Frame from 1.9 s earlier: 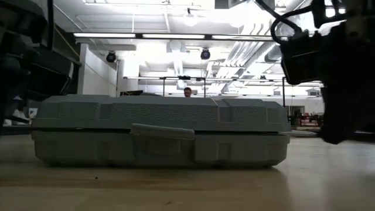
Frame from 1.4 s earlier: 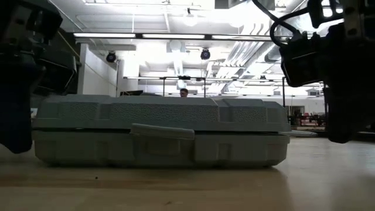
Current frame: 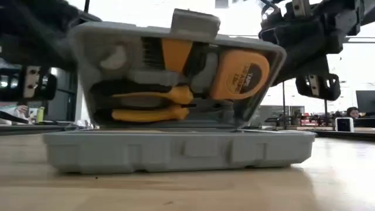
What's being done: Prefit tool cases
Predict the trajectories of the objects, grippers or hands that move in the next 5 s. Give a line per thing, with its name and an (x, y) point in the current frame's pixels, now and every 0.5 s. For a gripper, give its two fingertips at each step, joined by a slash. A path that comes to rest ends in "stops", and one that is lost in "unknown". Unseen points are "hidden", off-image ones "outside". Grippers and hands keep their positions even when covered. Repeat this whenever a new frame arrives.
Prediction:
gray plastic tool case: (179, 100) (188, 104) (192, 104) (191, 109) (159, 113) (159, 113) (195, 125) (195, 125) (195, 125) (194, 126) (231, 127)
orange and black pliers: (162, 103) (166, 104) (173, 107) (174, 112) (145, 122) (149, 123) (187, 124) (187, 124) (186, 124) (181, 125) (212, 125)
orange-handled screwdriver: hidden hidden hidden hidden hidden hidden hidden hidden hidden (214, 125) (267, 124)
robot's left gripper: (86, 66)/(86, 66) (129, 71)/(129, 71) (154, 81)/(154, 81) (159, 96)/(159, 96) (172, 80)/(172, 80) (169, 90)/(169, 90) (174, 107)/(174, 107) (171, 90)/(171, 90) (160, 78)/(160, 78) (143, 73)/(143, 73) (145, 86)/(145, 86)
robot's right gripper: (263, 82)/(263, 82) (240, 87)/(240, 87) (218, 80)/(218, 80) (216, 94)/(216, 94) (214, 91)/(214, 91) (211, 87)/(211, 87) (211, 85)/(211, 85) (214, 93)/(214, 93) (188, 109)/(188, 109) (185, 119)/(185, 119) (262, 96)/(262, 96)

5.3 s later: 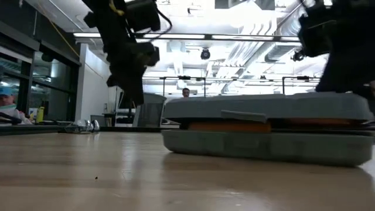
gray plastic tool case: (268, 129) (257, 130) (250, 129) (250, 129) (240, 124) (229, 117) (222, 110) (229, 107) (218, 119) (211, 139) (211, 139)
orange and black pliers: (246, 126) (237, 126) (232, 125) (232, 125) (225, 125) (215, 125) (214, 125) (238, 125) (231, 125) stops
orange-handled screwdriver: (319, 123) (308, 123) (299, 121) (299, 121) (288, 123) (274, 125) (269, 127) (289, 127) (281, 127) stops
robot's left gripper: (142, 104)/(142, 104) (149, 122)/(149, 122) (173, 112)/(173, 112) (198, 124)/(198, 124) (172, 134)/(172, 134) (141, 137)/(141, 137) (157, 127)/(157, 127) (147, 116)/(147, 116) (127, 69)/(127, 69) (152, 72)/(152, 72) (136, 130)/(136, 130)
robot's right gripper: (329, 104)/(329, 104) (310, 107)/(310, 107) (328, 71)/(328, 71) (360, 122)/(360, 122) (316, 149)/(316, 149) (289, 123)/(289, 123) (246, 98)/(246, 98) (211, 75)/(211, 75) (201, 96)/(201, 96) (214, 94)/(214, 94) (264, 127)/(264, 127)

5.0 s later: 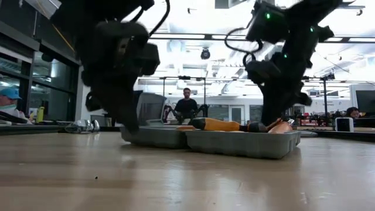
gray plastic tool case: (211, 139) (228, 141) (242, 142) (243, 142) (243, 142) (242, 142) (242, 142) (241, 142) (238, 142) stops
orange and black pliers: (229, 125) (219, 125) (212, 125) (213, 125) (214, 125) (213, 125) (213, 125) (211, 109) (207, 69) (185, 72) (152, 105)
orange-handled screwdriver: (281, 127) (274, 126) (269, 126) (270, 126) (271, 126) (269, 126) (268, 126) (265, 126) (260, 126) stops
orange screwdriver bit holder: (273, 124) (271, 122) (270, 121) (271, 121) (271, 121) (269, 122) (268, 122) (264, 122) (256, 123) (253, 123) (253, 123)
robot's left gripper: (136, 130)/(136, 130) (148, 135)/(148, 135) (157, 120)/(157, 120) (173, 75)/(173, 75) (177, 95)/(177, 95) (187, 89)/(188, 84) (200, 117)/(205, 111) (189, 136)/(190, 136) (201, 85)/(202, 84) (159, 73)/(160, 73) (135, 111)/(136, 111)
robot's right gripper: (264, 127)/(264, 127) (274, 130)/(274, 130) (287, 122)/(287, 122) (291, 127)/(291, 127) (283, 125)/(283, 125) (278, 123)/(278, 123) (276, 125)/(276, 125) (278, 127)/(278, 127) stops

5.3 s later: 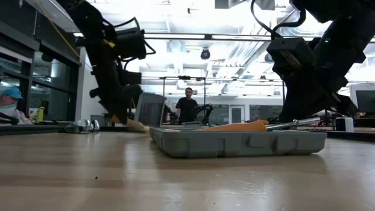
orange and black pliers: (132, 124) (130, 129) (129, 133) stops
orange-handled screwdriver: (258, 125) (258, 125) (258, 125) (258, 125) (258, 125) (258, 125) (238, 125) (226, 89) (245, 89) (281, 130) (281, 131)
orange screwdriver bit holder: (253, 123) (253, 123) (253, 123) (253, 123) (253, 123) (253, 123) hidden (231, 127) stops
robot's left gripper: (123, 122)/(126, 122) (144, 113)/(151, 110) (171, 86)/(177, 78) (166, 95)/(171, 86) (164, 95)/(170, 86) (165, 95)/(170, 86) (162, 96)/(167, 87) (155, 102)/(159, 94) (152, 102)/(156, 94) (150, 104)/(155, 96) (154, 103)/(159, 96)
robot's right gripper: (281, 129)/(281, 129) (282, 129)/(282, 129) (254, 114)/(254, 114) (272, 110)/(272, 110) (291, 113)/(284, 118) (305, 128)/(295, 130) (291, 145)/(289, 146) (270, 85)/(269, 87) (284, 106)/(285, 106) (301, 129)/(310, 132) (256, 96)/(265, 107)

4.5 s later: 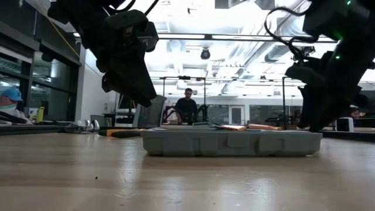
gray plastic tool case: (232, 142) (230, 142) (229, 142) (224, 141) (219, 137) (220, 140) (224, 141) (227, 141) (233, 141) (236, 142) (236, 142)
orange screwdriver bit holder: (231, 127) (230, 127) (229, 127) (221, 127) hidden (211, 126) (211, 125) (207, 123) (206, 109) (214, 107) (228, 120)
robot's left gripper: (150, 104)/(155, 96) (154, 103)/(159, 96) (154, 103)/(159, 96) (151, 117)/(157, 111) (171, 135)/(179, 127) (172, 134)/(180, 126) (180, 131)/(189, 123) (192, 130)/(201, 121) (193, 107)/(201, 94) (174, 99)/(180, 85) (170, 100)/(177, 86)
robot's right gripper: (301, 129)/(310, 132) (256, 96)/(265, 107) (242, 120)/(253, 132) (217, 119)/(229, 133) (209, 114)/(219, 127) (209, 123)/(220, 136) (209, 122)/(220, 136) (212, 128)/(217, 133) (207, 102)/(207, 102) (224, 93)/(224, 93) (234, 111)/(234, 111)

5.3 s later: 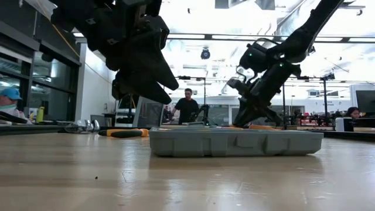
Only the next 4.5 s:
robot's left gripper: (170, 100)/(177, 87) (163, 107)/(170, 95) (175, 102)/(181, 90) (194, 94)/(201, 82) (189, 99)/(195, 89) (179, 110)/(183, 103) (171, 117)/(177, 110) (164, 122)/(168, 118) (160, 126)/(163, 122) (160, 127)/(163, 123)
robot's right gripper: (235, 127)/(236, 127) (240, 118)/(244, 120) (233, 61)/(235, 67) (247, 66)/(250, 71) (242, 70)/(245, 76) (219, 98)/(223, 103) (208, 89)/(209, 92) (193, 115)/(192, 115) (198, 134)/(195, 133) (193, 139)/(192, 139)

